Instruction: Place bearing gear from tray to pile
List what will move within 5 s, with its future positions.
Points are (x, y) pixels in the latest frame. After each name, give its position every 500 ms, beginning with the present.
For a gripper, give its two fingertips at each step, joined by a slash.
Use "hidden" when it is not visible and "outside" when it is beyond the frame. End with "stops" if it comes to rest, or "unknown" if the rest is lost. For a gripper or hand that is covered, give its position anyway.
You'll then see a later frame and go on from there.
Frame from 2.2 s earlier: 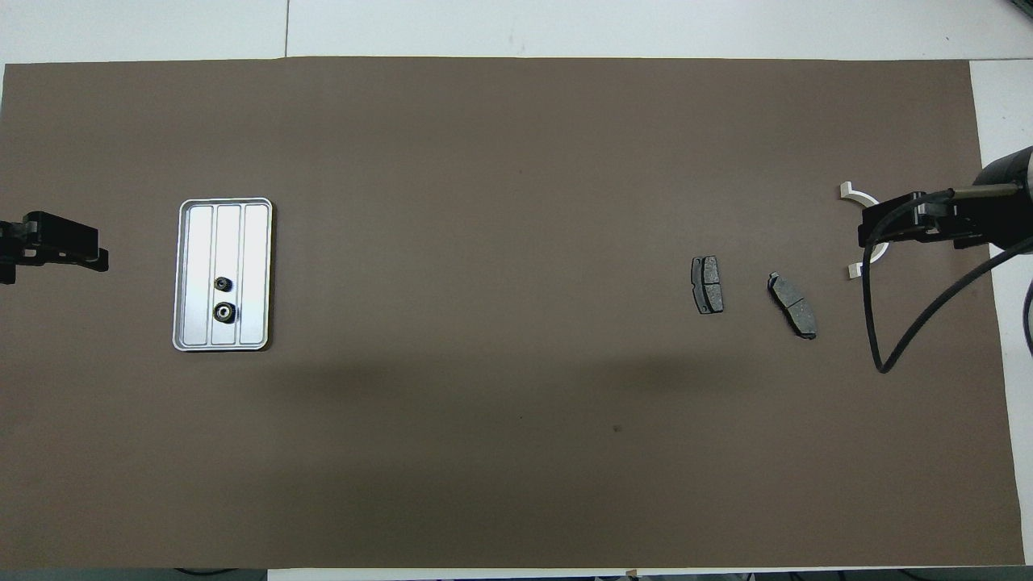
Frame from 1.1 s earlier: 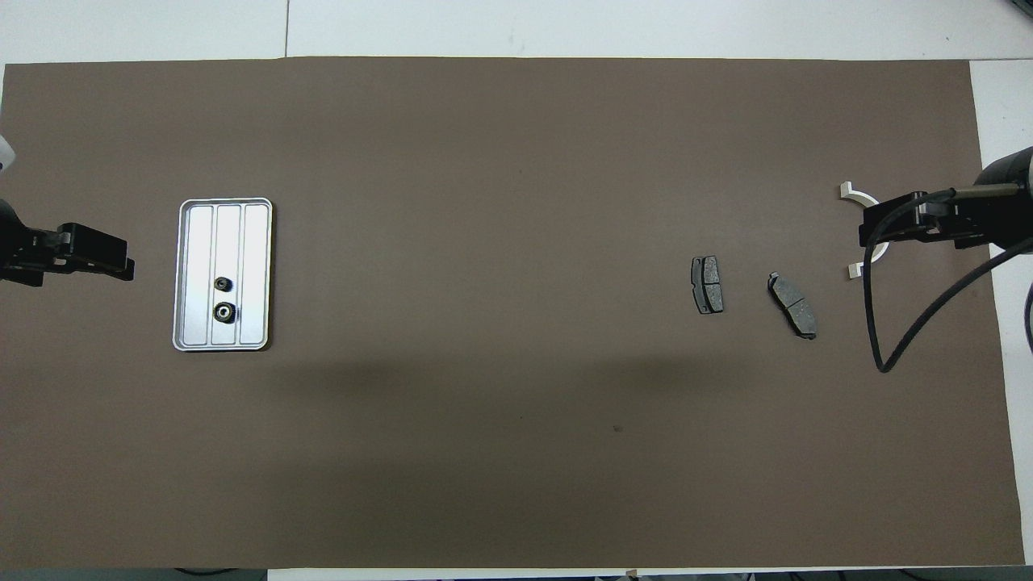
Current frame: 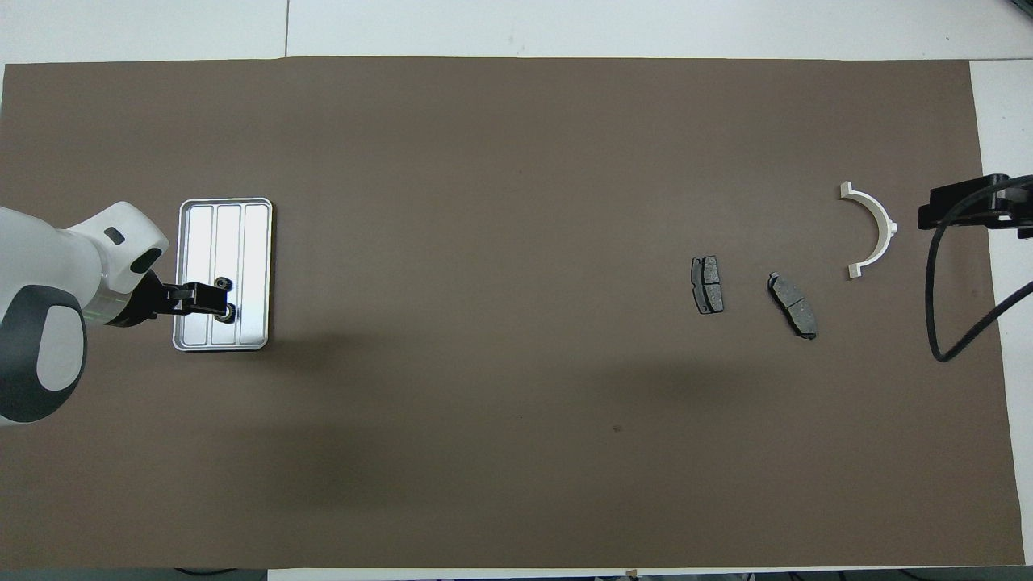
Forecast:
large black bearing gear: (224, 313) (224, 313) (224, 313) (224, 313) (224, 313) (220, 303) (215, 290) hidden hidden hidden hidden
robot's left gripper: (216, 305)/(151, 309) (207, 311)/(145, 314) (226, 306)/(168, 309) (238, 304)/(182, 306) (238, 306)/(193, 307) (233, 308)/(213, 310) (214, 275)/(192, 280) (431, 265)/(409, 275) (502, 292)/(483, 302) (496, 296)/(478, 304) (495, 302)/(477, 311)
robot's right gripper: (1021, 226)/(927, 217) (1028, 225)/(931, 217) (1031, 225)/(934, 217) (1027, 227)/(929, 220) (1017, 235)/(920, 230) (1004, 240)/(908, 236) (951, 267)/(857, 263) (853, 258)/(771, 250) (850, 242)/(774, 231) (852, 244)/(777, 232) (842, 250)/(768, 239)

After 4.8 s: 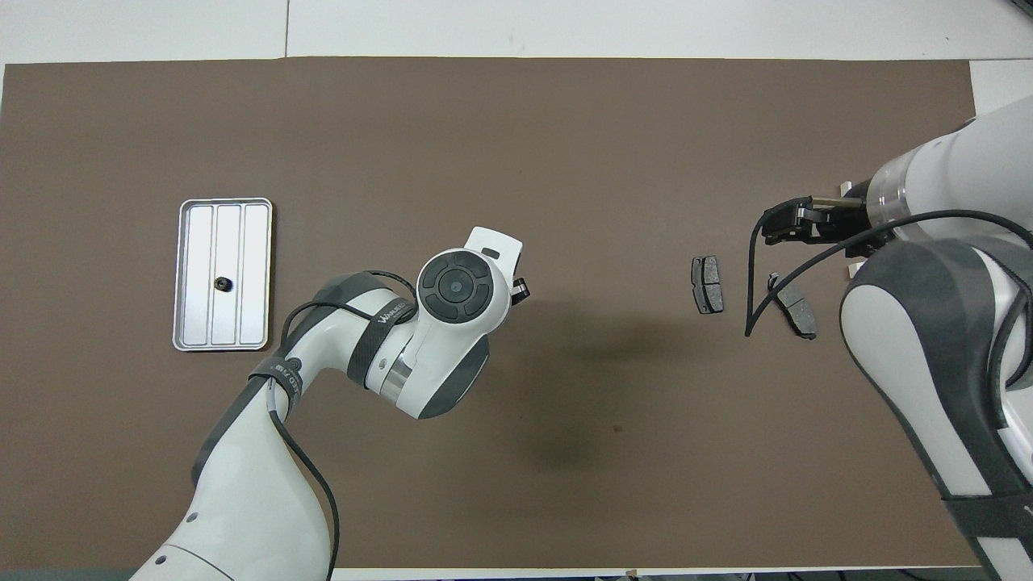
small black bearing gear: (223, 284) (223, 284) hidden (223, 284) (223, 284) (223, 284) (223, 284) (223, 284) (223, 284) (223, 284) (241, 245)
robot's left gripper: (494, 303)/(476, 312) (497, 301)/(474, 312) (465, 259)/(417, 282) (256, 244)/(194, 256) (236, 268)/(182, 275) (221, 271)/(170, 277) (228, 271)/(178, 276) (233, 277)/(187, 282) (233, 280)/(196, 285) (230, 278)/(216, 280) (199, 233)/(184, 237)
robot's right gripper: (845, 247)/(771, 236) (838, 250)/(765, 239) (813, 259)/(741, 245) (666, 295)/(604, 267) (575, 305)/(522, 273) (526, 308)/(481, 276) (514, 307)/(469, 276) (512, 322)/(466, 297) (504, 316)/(476, 301) (502, 309)/(484, 300) (600, 252)/(578, 245)

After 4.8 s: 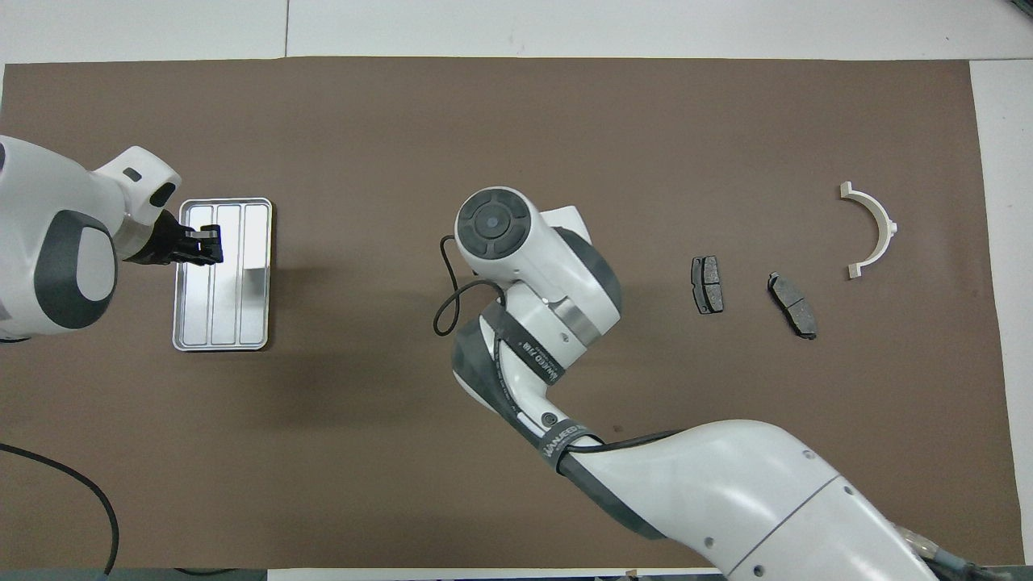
small black bearing gear: (208, 257) (285, 229) hidden hidden hidden hidden (497, 305) (497, 305) hidden hidden hidden
robot's left gripper: (215, 255)/(201, 258) (268, 219)/(253, 226) (463, 275)/(448, 282) (496, 288)/(483, 294) (502, 296)/(490, 302) (502, 299)/(489, 305) (507, 270)/(465, 294) (313, 191)/(237, 217) (102, 256)/(4, 263) (59, 273)/outside (71, 272)/outside
robot's right gripper: (540, 285)/(521, 277) (711, 211)/(685, 211) (802, 177)/(779, 181) (786, 175)/(765, 179) (782, 174)/(762, 178) (800, 170)/(746, 181) (787, 181)/(728, 186) (644, 233)/(586, 214) (537, 289)/(487, 263) (525, 299)/(480, 278) (527, 304)/(483, 283)

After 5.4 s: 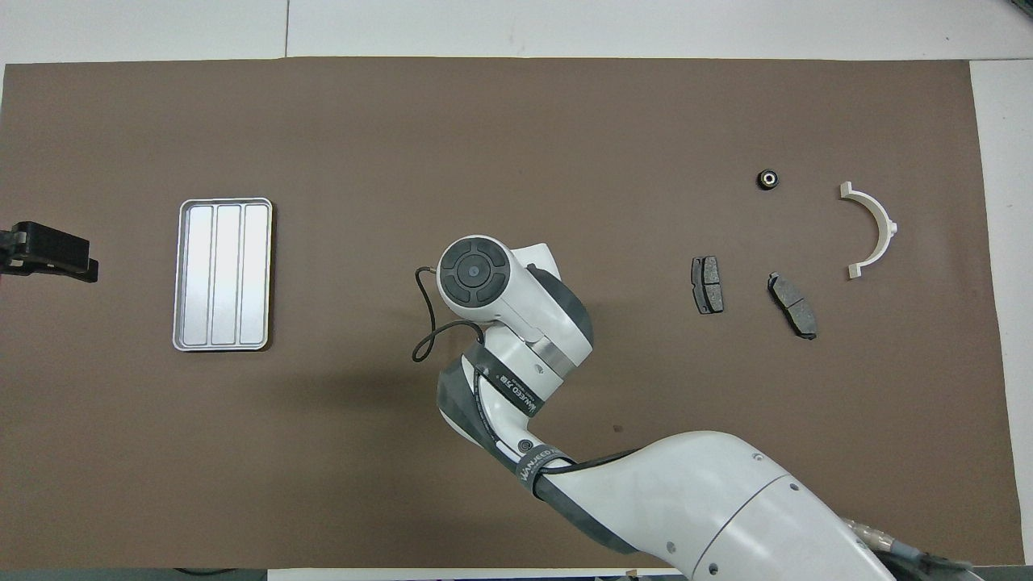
robot's left gripper: (85, 271)/outside (91, 272)/outside (96, 286)/(5, 294) (97, 287)/(6, 295) (97, 288)/(6, 295) (111, 283)/(25, 288) (117, 278)/(33, 283) (121, 278)/(37, 282) stops
robot's right gripper: (522, 312)/(481, 293) (505, 305)/(491, 299) (543, 279)/(529, 273) (705, 191)/(690, 190) (728, 186)/(713, 187) (731, 186)/(710, 187) (755, 176)/(699, 178) (786, 168)/(725, 169) (896, 226)/(809, 223) (930, 285)/(832, 281) (923, 288)/(826, 284)

